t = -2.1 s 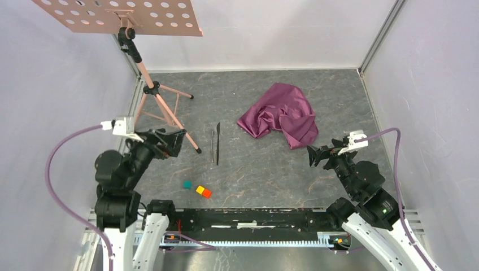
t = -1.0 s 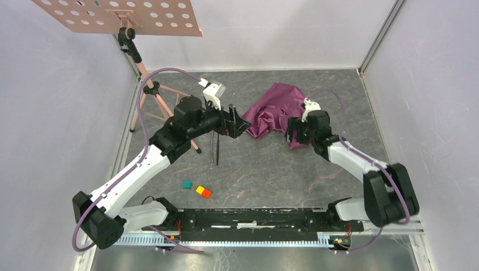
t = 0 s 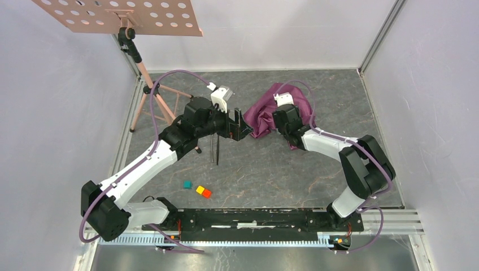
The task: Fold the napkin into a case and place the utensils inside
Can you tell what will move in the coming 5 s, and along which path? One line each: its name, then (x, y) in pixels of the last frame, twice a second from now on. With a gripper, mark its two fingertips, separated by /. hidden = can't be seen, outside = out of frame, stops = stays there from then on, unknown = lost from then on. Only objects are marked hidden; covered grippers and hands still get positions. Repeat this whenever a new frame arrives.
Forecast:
purple cloth napkin: (281, 116) (283, 118) (286, 122) (289, 124) (292, 122) (295, 120) (293, 134) (288, 160) (284, 174) (282, 166) (281, 160)
robot's left gripper: (236, 123)/(252, 129) (233, 122)/(250, 129) (242, 127)/(256, 135) (263, 147)/(275, 163) (285, 150)/(306, 157) (292, 138)/(315, 138) (297, 131)/(297, 131) (257, 146)/(257, 146) (251, 133)/(251, 133) (235, 111)/(247, 115) (237, 145)/(255, 152)
robot's right gripper: (283, 124)/(294, 121) (291, 126)/(291, 126) (297, 109)/(297, 109) (303, 88)/(303, 88) (302, 73)/(302, 73) (317, 71)/(317, 71) (332, 76)/(332, 76) (371, 112)/(371, 112) (348, 118)/(348, 118) (324, 102)/(341, 107) (289, 122)/(307, 121)

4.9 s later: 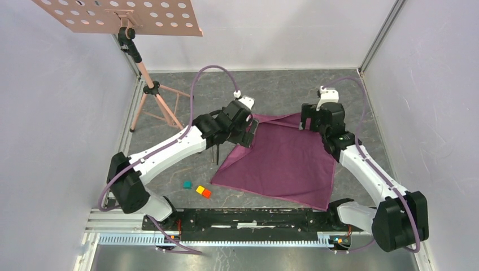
purple cloth napkin: (281, 160) (281, 159) (280, 158) (278, 154) (276, 147) (276, 148) (280, 146) (283, 142) (282, 135) stops
robot's left gripper: (230, 132)/(249, 140) (231, 170)/(248, 174) (217, 159)/(233, 164) (216, 163)/(232, 167) (232, 170)/(248, 174) (256, 170)/(272, 173) (267, 167)/(282, 168) (275, 156)/(290, 155) (272, 157)/(287, 157) (259, 163)/(272, 166) (251, 167)/(260, 175)
robot's right gripper: (302, 118)/(323, 118) (258, 131)/(271, 133) (249, 119)/(258, 124) (250, 80)/(257, 88) (264, 92)/(277, 97) (303, 119)/(320, 124) (309, 112)/(324, 119) (309, 94)/(323, 99) (308, 84)/(322, 87) (308, 121)/(326, 126) (332, 170)/(342, 175)

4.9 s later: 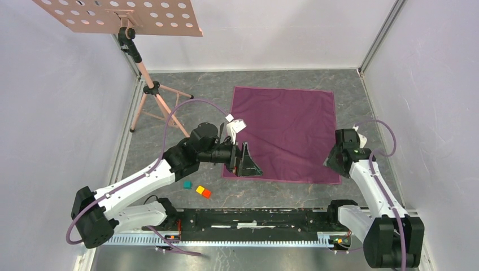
robot's left gripper: (253, 166)/(262, 173) (245, 167)/(255, 177) (245, 168)/(255, 178) (244, 169)/(254, 180) (243, 169)/(254, 180) (242, 169)/(254, 179) (235, 173)/(253, 175) (225, 178)/(240, 168) (221, 178)/(230, 168) (223, 178)/(230, 171) (226, 175)/(227, 174)
robot's right gripper: (329, 166)/(340, 172) (336, 176)/(342, 181) (334, 177)/(339, 181) (334, 177)/(340, 182) (333, 176)/(341, 183) (337, 176)/(337, 176) (337, 177)/(337, 177) (336, 172)/(336, 172) stops

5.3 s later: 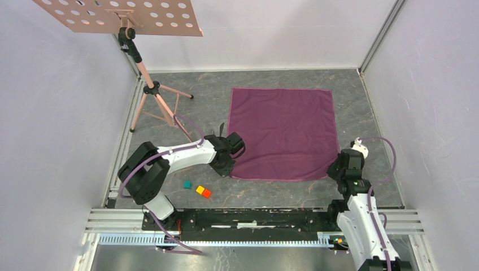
purple cloth napkin: (283, 135) (296, 141) (287, 152) (283, 145) (283, 135) (287, 116) (290, 111) (288, 124) (287, 137) stops
robot's left gripper: (227, 172)/(227, 172) (228, 130)/(228, 130) (219, 86)/(219, 86) (247, 82)/(247, 82) (245, 84)/(245, 84) (243, 81)/(243, 81) (183, 69)/(183, 69) (201, 62)/(201, 62) (249, 74)/(249, 74) (249, 76)/(249, 76) (242, 95)/(242, 95)
robot's right gripper: (330, 168)/(330, 168) (363, 132)/(363, 132) (388, 112)/(388, 112) (347, 103)/(347, 103) (339, 91)/(339, 91) (350, 84)/(350, 84) (393, 87)/(393, 87) (400, 80)/(400, 80) (355, 94)/(355, 94) (338, 93)/(338, 93) (338, 106)/(338, 106)

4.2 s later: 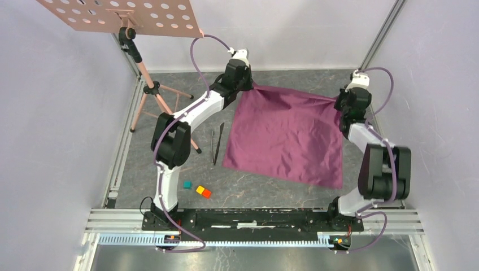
purple cloth napkin: (287, 135) (286, 135) (285, 134) (284, 134) (283, 136) (283, 138) (283, 138) (282, 138) stops
robot's left gripper: (251, 80)/(251, 80) (247, 80)/(247, 80) (238, 108)/(238, 108) (234, 139)/(234, 139) (233, 140)/(233, 140) (233, 146)/(233, 146) (232, 145)/(232, 145) (231, 147)/(231, 147) (231, 150)/(231, 150) (230, 148)/(230, 148) (228, 153)/(228, 153)
robot's right gripper: (342, 96)/(342, 96) (336, 96)/(336, 96) (339, 122)/(339, 122) (333, 143)/(333, 143) (335, 143)/(335, 143) (332, 153)/(332, 153) (334, 150)/(334, 150) (333, 151)/(333, 151) (331, 156)/(331, 156) (333, 152)/(333, 152) (330, 157)/(330, 157)

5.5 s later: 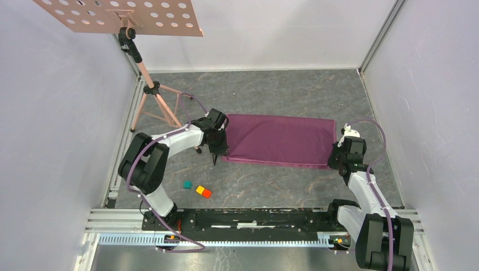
robot's left gripper: (227, 154)/(227, 154) (219, 148)/(230, 145) (228, 151)/(242, 148) (229, 152)/(245, 149) (243, 115)/(258, 111) (240, 112)/(254, 106) (238, 114)/(253, 108) (235, 108)/(251, 104) (235, 117)/(251, 112) (230, 116)/(246, 112) (235, 114)/(252, 110)
robot's right gripper: (329, 160)/(330, 160) (325, 142)/(338, 145) (314, 146)/(325, 148) (319, 158)/(332, 162) (312, 118)/(326, 123) (314, 111)/(326, 117) (315, 114)/(328, 120) (314, 115)/(328, 119) (314, 118)/(327, 122) (320, 117)/(334, 121) (322, 116)/(339, 119)

